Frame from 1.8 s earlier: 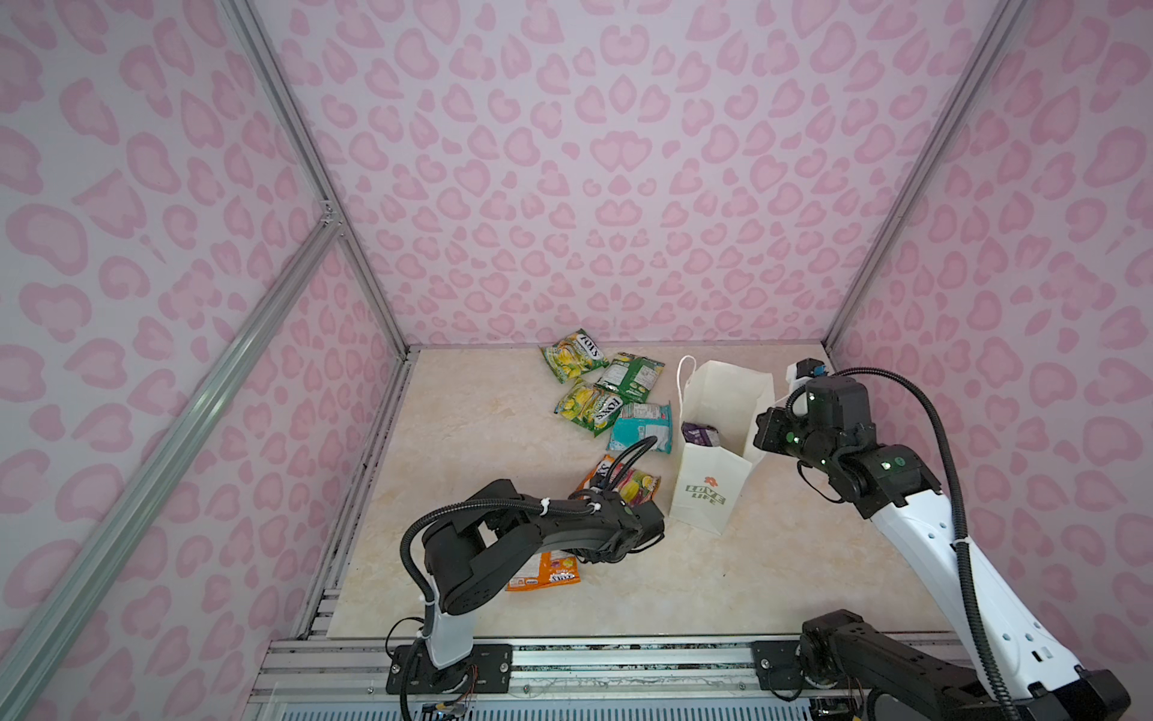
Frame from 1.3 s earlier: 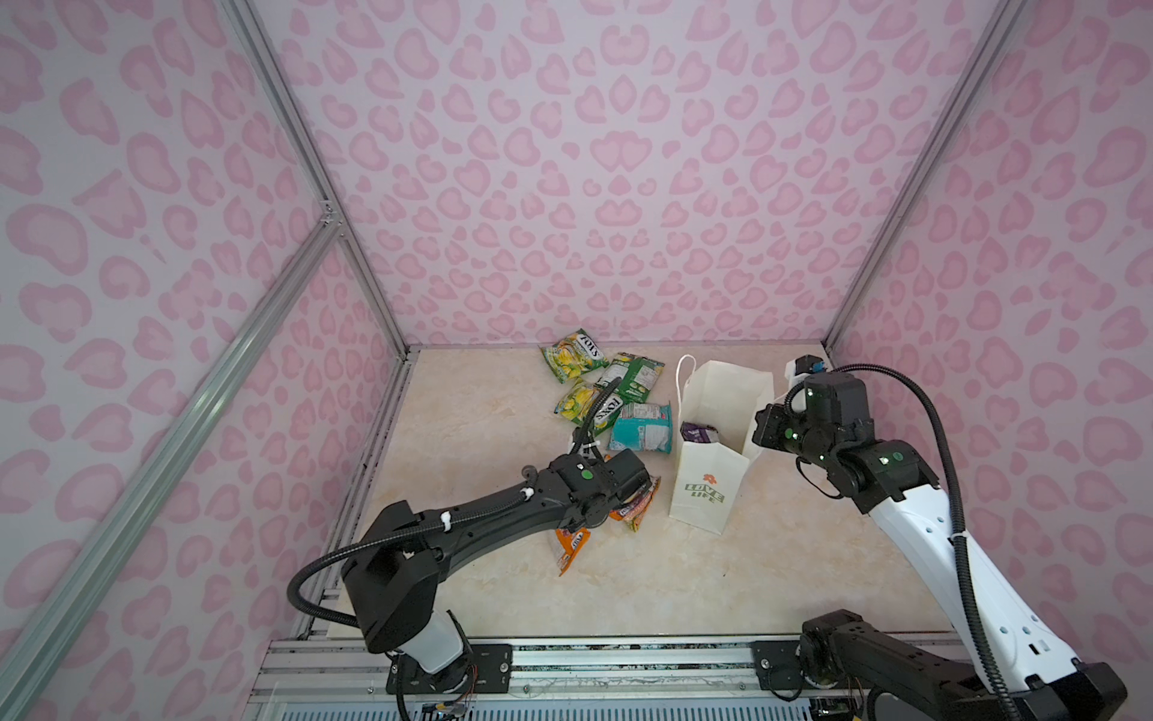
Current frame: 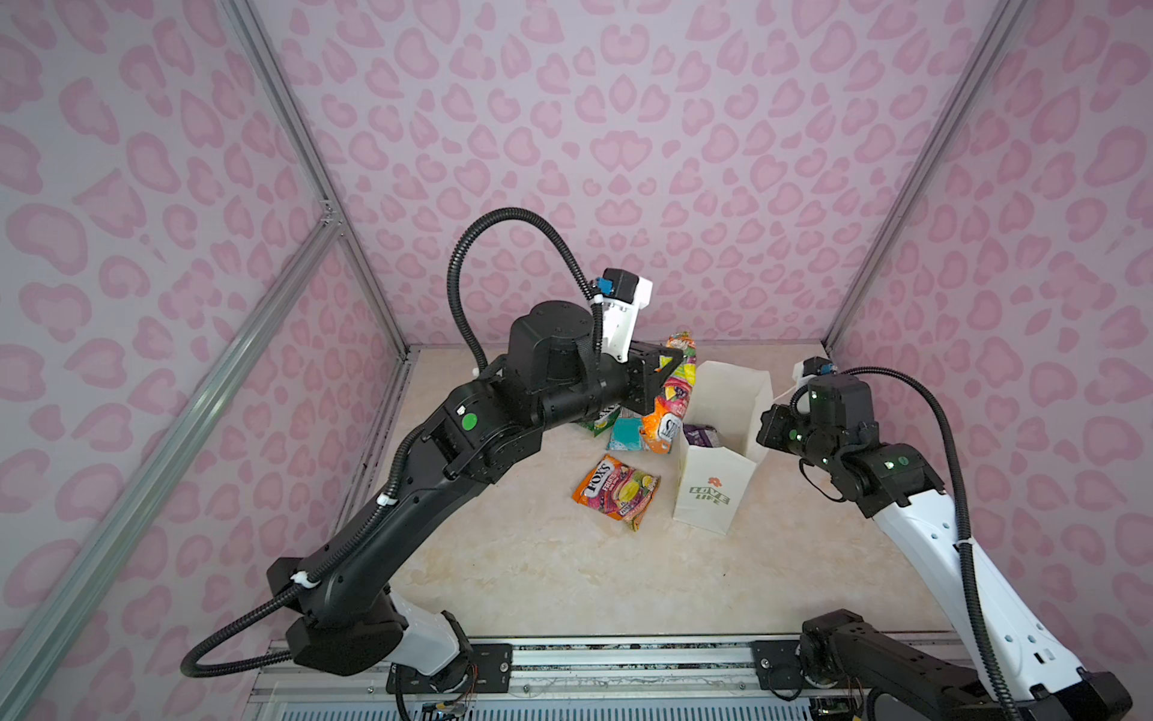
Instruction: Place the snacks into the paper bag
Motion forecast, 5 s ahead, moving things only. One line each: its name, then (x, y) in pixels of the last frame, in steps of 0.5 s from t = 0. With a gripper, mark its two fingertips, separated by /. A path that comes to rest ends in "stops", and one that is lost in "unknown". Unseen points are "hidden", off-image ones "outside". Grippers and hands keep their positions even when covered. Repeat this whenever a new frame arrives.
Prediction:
orange snack packet: (668, 393) (744, 366) (740, 400) (737, 423) (735, 443) (733, 454) hidden (715, 458) stops
robot's left gripper: (676, 354)/(681, 355) (753, 327)/(758, 328) (754, 367)/(759, 368) (754, 390)/(759, 391) (755, 416)/(759, 416) (747, 420)/(775, 422) (732, 426)/(777, 433) (667, 385)/(709, 396) (657, 366)/(696, 379) (570, 405)/(608, 397) (558, 498)/(592, 481)

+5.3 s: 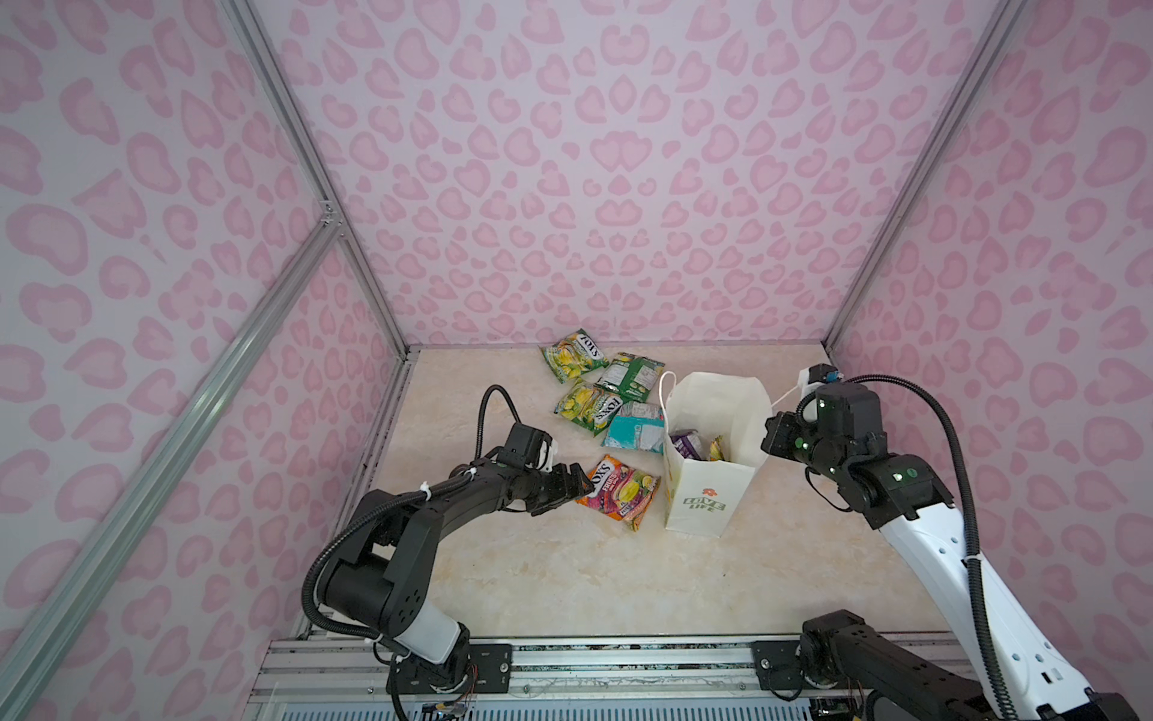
orange and pink snack packet: (616, 490) (619, 489) (623, 489) (622, 478) (586, 467) (569, 437) (580, 385) (631, 335) (698, 333) (721, 373) (719, 415)
robot's left gripper: (562, 502)/(593, 488) (579, 499)/(595, 491) (587, 501)/(598, 495) (595, 488)/(597, 488) (586, 461)/(587, 460) (574, 433)/(575, 432) (576, 367)/(577, 367) (626, 309)/(627, 309) (712, 293)/(713, 293) (743, 350)/(744, 350) (726, 386)/(727, 386)

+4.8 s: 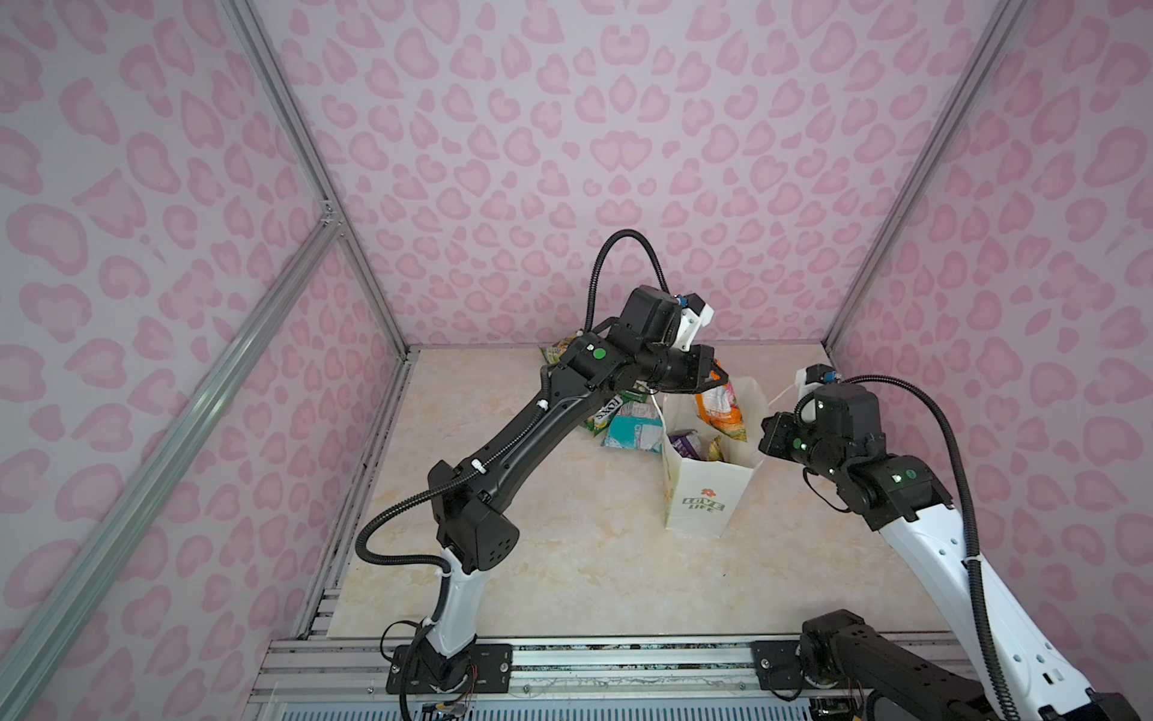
orange and pink snack packet: (719, 404) (719, 431) (720, 445) (721, 447) (726, 449) stops
robot's left gripper: (727, 379)/(729, 379) (741, 407)/(743, 407) (731, 436)/(754, 443) (730, 412)/(765, 424) (716, 427)/(740, 435) (720, 438)/(752, 452) (724, 386)/(771, 408) (597, 390)/(643, 397) (538, 445)/(572, 427) (548, 437)/(575, 415) (561, 414)/(583, 396)

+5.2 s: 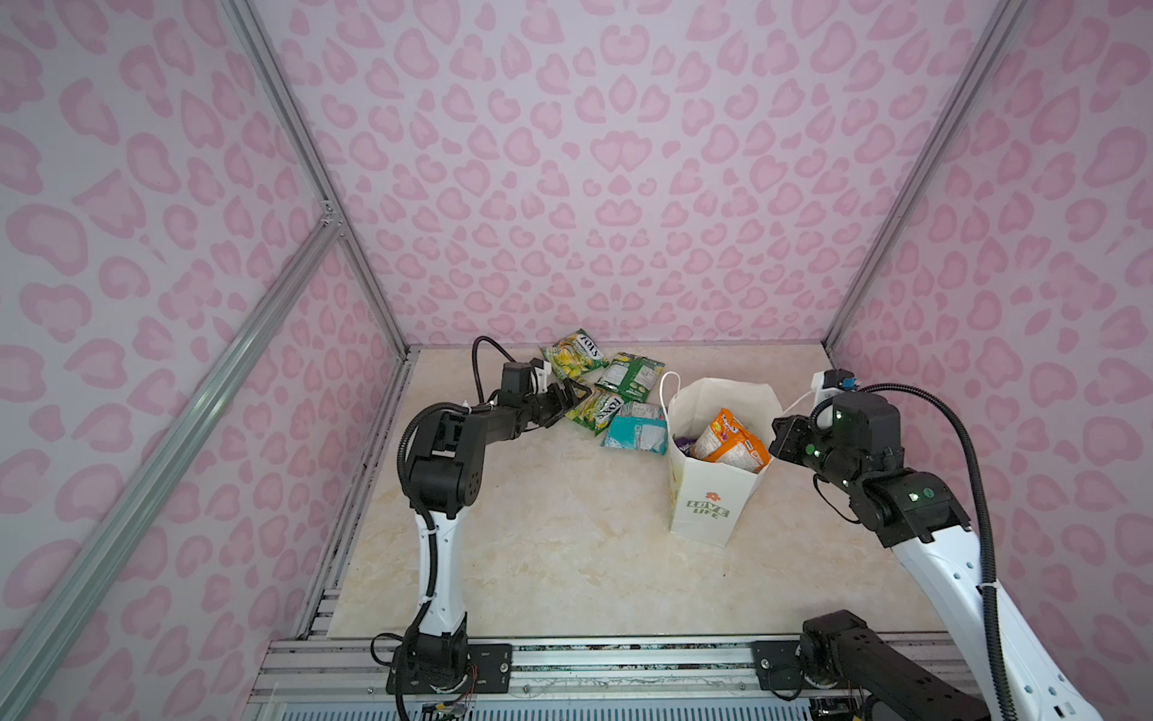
yellow-green snack packet: (594, 407) (602, 407) (609, 407) (601, 401) (590, 397) (582, 397) (576, 400) (662, 392) (732, 393) (740, 422) (751, 443)
robot's left gripper: (571, 412)/(592, 395) (587, 410)/(599, 399) (593, 414)/(596, 411) (590, 397)/(592, 395) (581, 387)/(582, 386) (559, 400)/(560, 400) (562, 393)/(563, 393) (657, 360)/(659, 360) (728, 380)/(731, 381) (740, 414)/(742, 415) (744, 453)/(746, 454)

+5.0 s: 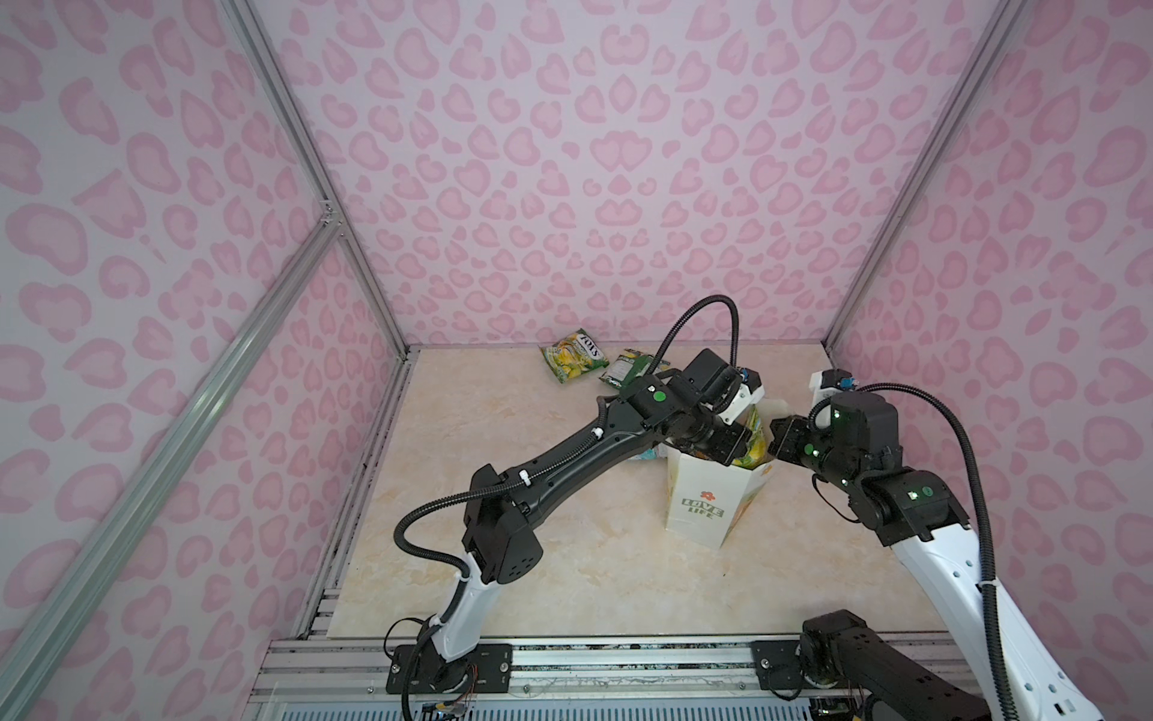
yellow-green snack packet: (751, 443) (749, 452) stops
robot's left gripper: (744, 453)/(746, 454) (740, 460)/(742, 461) (735, 467)/(743, 471) (724, 459)/(761, 477) (725, 418)/(771, 439) (649, 397)/(695, 421) (534, 419)/(580, 420) (527, 431)/(559, 413) (540, 406)/(565, 386) (541, 381)/(560, 361) (549, 370)/(561, 353)

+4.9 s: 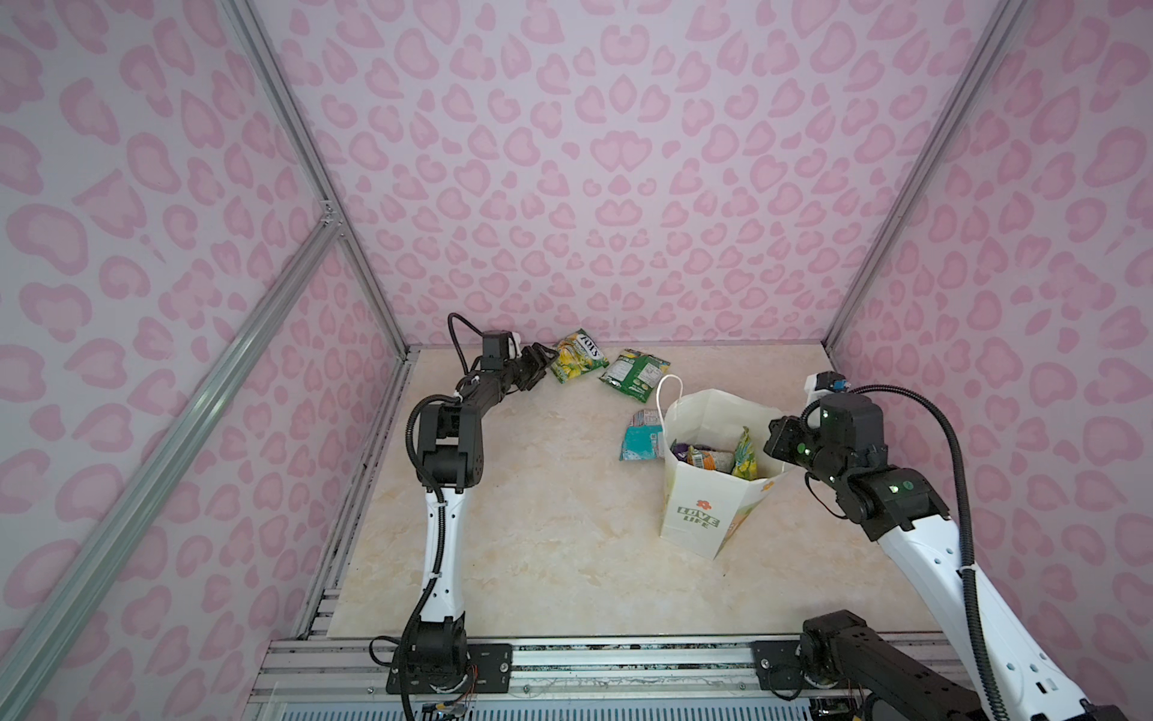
yellow-green snack packet: (575, 355) (578, 360) (582, 364) (576, 366) (570, 367) (572, 371) (575, 375) (638, 395) (702, 415) (742, 434) (747, 450)
robot's left gripper: (547, 371)/(560, 354) (560, 366)/(568, 355) (567, 363)/(568, 361) (564, 371)/(565, 368) (546, 373)/(548, 370) (533, 376)/(536, 375) (565, 372)/(568, 373) (668, 368)/(672, 370) (745, 402)/(750, 405) (742, 434)/(746, 436) (748, 452)/(752, 454)

